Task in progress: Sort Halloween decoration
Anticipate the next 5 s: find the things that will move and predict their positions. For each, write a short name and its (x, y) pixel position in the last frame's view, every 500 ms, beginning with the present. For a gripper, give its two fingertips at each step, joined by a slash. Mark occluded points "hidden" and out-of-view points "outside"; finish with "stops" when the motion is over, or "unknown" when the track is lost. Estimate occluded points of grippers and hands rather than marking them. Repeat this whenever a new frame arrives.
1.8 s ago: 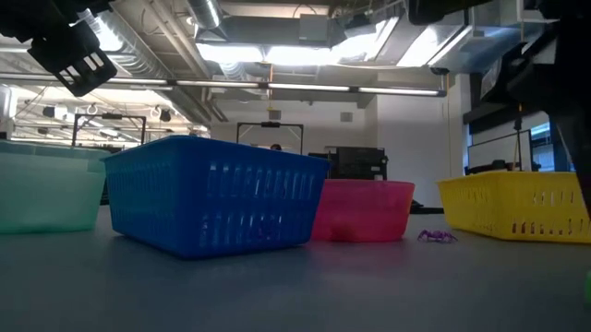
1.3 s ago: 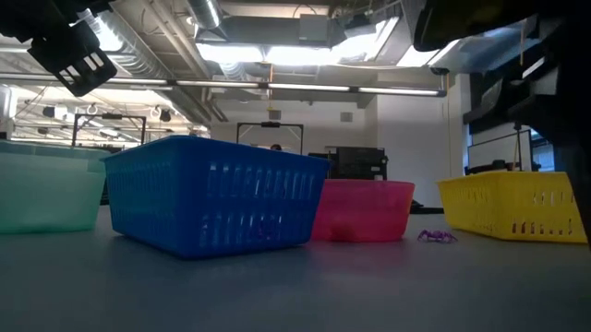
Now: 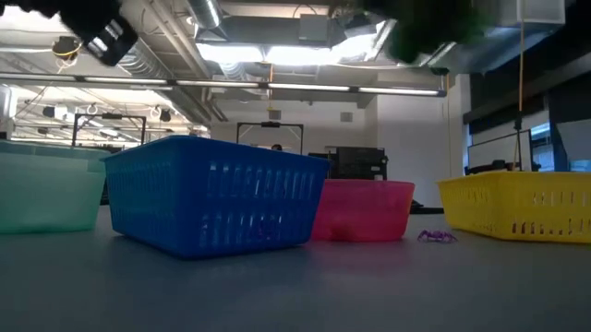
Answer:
robot's left gripper: (114, 6)/outside outside outside outside outside (164, 1)/outside (164, 1)/outside (164, 1)/outside outside outside outside
robot's right gripper: (454, 71)/(447, 79) outside (162, 23)/(167, 28) (200, 72)/(203, 74) (203, 112)/(206, 114) (198, 123)/(201, 124) (197, 122)/(202, 124) (200, 116)/(211, 121) outside/(258, 6) outside/(345, 12) (454, 29)/(421, 51)

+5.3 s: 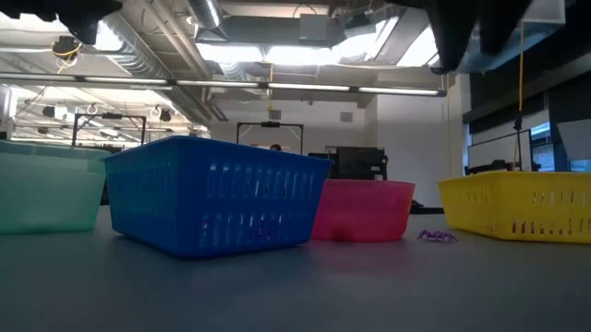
pink plastic bowl: (357, 210) (357, 210) (357, 210) (357, 210) (346, 210) (336, 209) stops
robot's left gripper: (124, 3)/outside (123, 16)/(113, 5) (135, 60)/(127, 52) (138, 73)/(132, 66) (138, 73)/(131, 66) (138, 73)/(131, 66) (137, 73)/(131, 66) (135, 76)/(128, 70) (137, 64)/(129, 56) (144, 67)/(138, 62) (154, 81)/(152, 80)
robot's right gripper: (489, 52)/(451, 68) (525, 155)/(482, 157) (464, 186)/(431, 183) (483, 214)/(441, 210) (448, 225)/(413, 216) (451, 232)/(418, 225) (462, 249)/(425, 241) (458, 253)/(434, 248) (452, 253)/(441, 251) stops

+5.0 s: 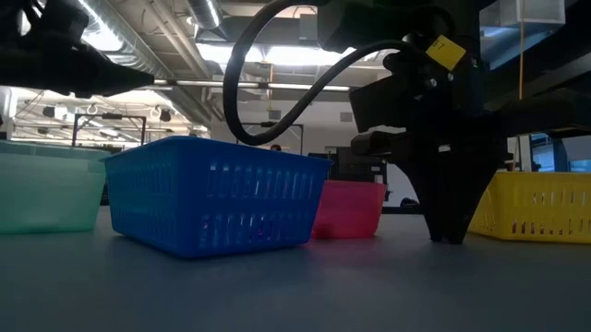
robot's left gripper: (154, 80)/(152, 79) (146, 69)/(135, 64) stops
robot's right gripper: (451, 253)/(440, 251) (452, 253)/(441, 251) (434, 209)/(424, 208) (433, 161)/(423, 162) (447, 180)/(418, 183) (450, 241)/(415, 233) (461, 239)/(424, 234) (445, 217)/(414, 211) (433, 202)/(404, 198) (451, 242)/(418, 235) (461, 262)/(426, 253)

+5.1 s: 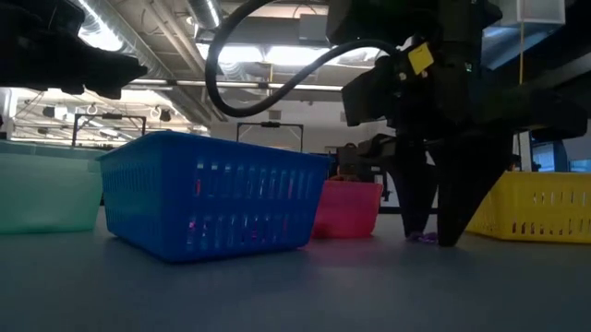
purple toy spider: (428, 238) (427, 240) (434, 207) (441, 175) (449, 142) (511, 92) (537, 162) hidden hidden hidden hidden
robot's right gripper: (459, 263)/(425, 254) (445, 262)/(435, 259) (441, 256)/(437, 255) (437, 218)/(434, 218) (450, 146)/(449, 146) (500, 92)/(500, 92) (540, 155)/(539, 155) (531, 167)/(529, 166) (513, 148)/(500, 147) (408, 82)/(407, 82) (387, 70)/(386, 71)

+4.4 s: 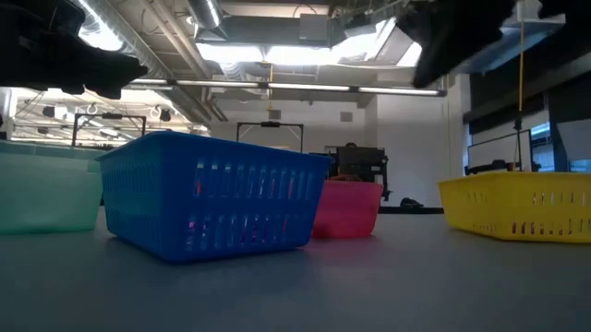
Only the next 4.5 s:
robot's right gripper: (423, 92)/(422, 92) (388, 66)/(387, 66) (411, 91)/(410, 92) (451, 80)/(450, 81) (482, 74)/(480, 75) (490, 67)/(488, 68) stops

